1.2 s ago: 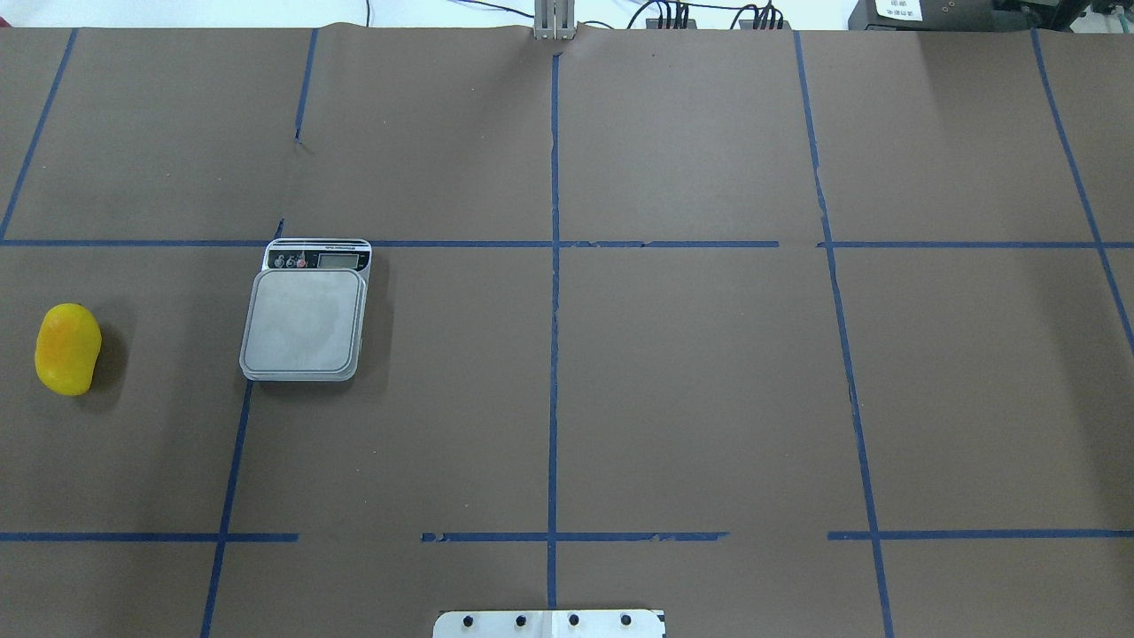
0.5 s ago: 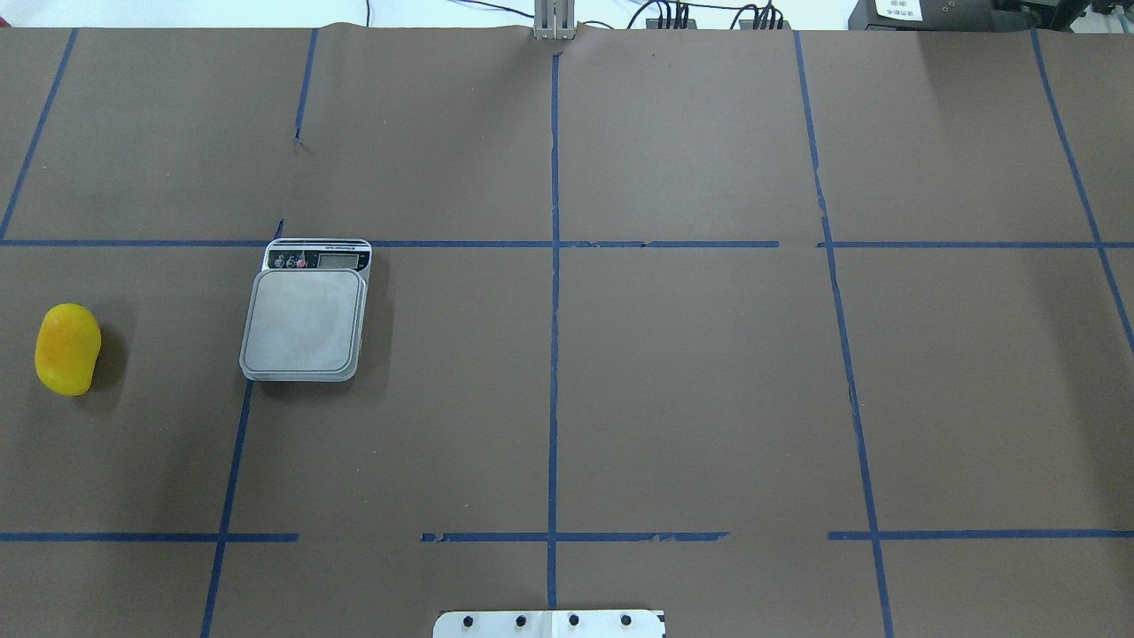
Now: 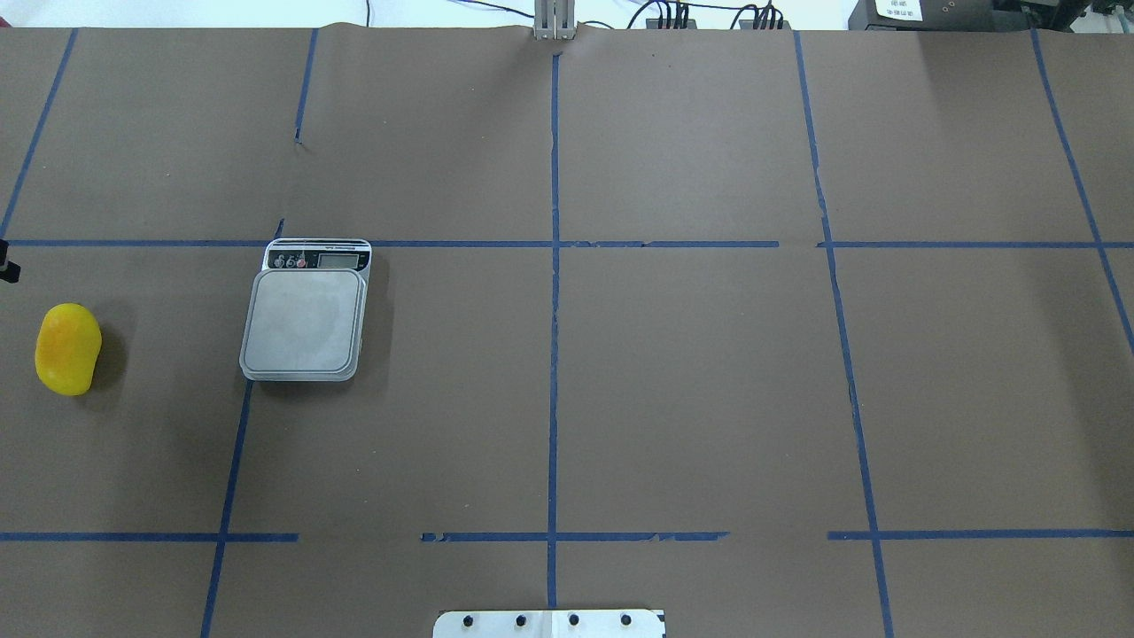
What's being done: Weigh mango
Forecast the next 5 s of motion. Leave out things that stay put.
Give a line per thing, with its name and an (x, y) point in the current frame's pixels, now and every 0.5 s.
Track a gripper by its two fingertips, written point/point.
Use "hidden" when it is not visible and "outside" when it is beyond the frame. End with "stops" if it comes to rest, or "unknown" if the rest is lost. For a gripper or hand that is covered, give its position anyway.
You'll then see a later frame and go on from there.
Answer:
yellow mango: (67, 349) (67, 349) (67, 349) (69, 343) (71, 333) (57, 255) (172, 262) (279, 299) (289, 308) stops
robot's left gripper: outside/(12, 275) (2, 314)/(71, 309) (20, 338)/(87, 336) (42, 357)/(98, 356) (59, 344)/(102, 344) (32, 271)/(84, 270) (163, 265)/(211, 259) (267, 316)/(310, 309) (277, 329)/(320, 323) (218, 278)/(287, 273) outside/(74, 193)

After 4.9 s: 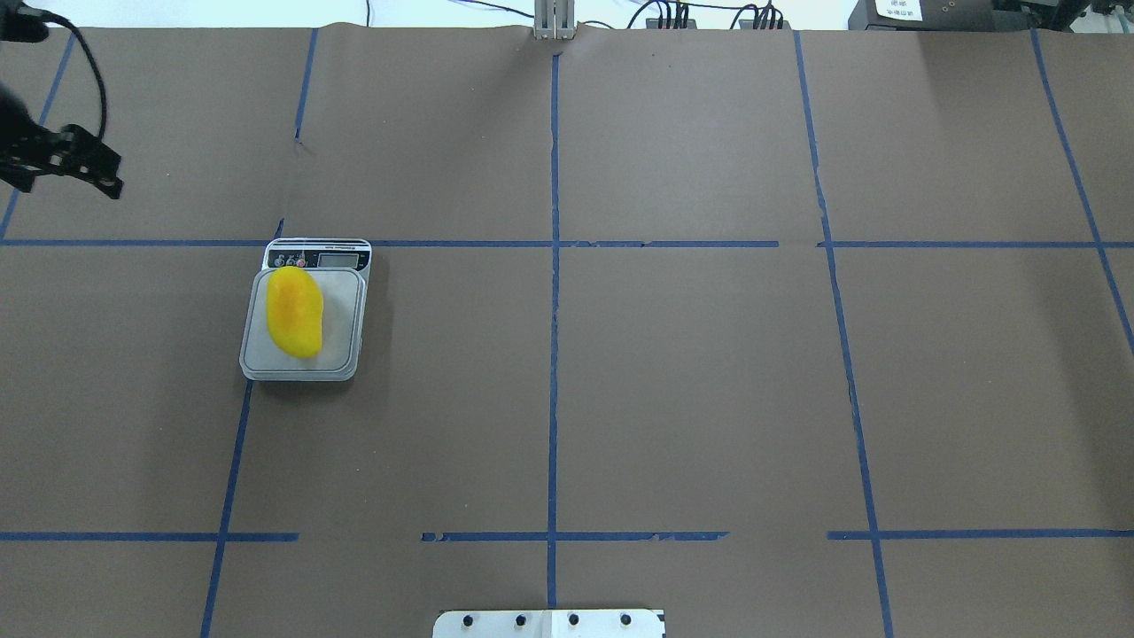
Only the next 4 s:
robot's left gripper: (30, 188)/(111, 196) outside outside outside outside stops

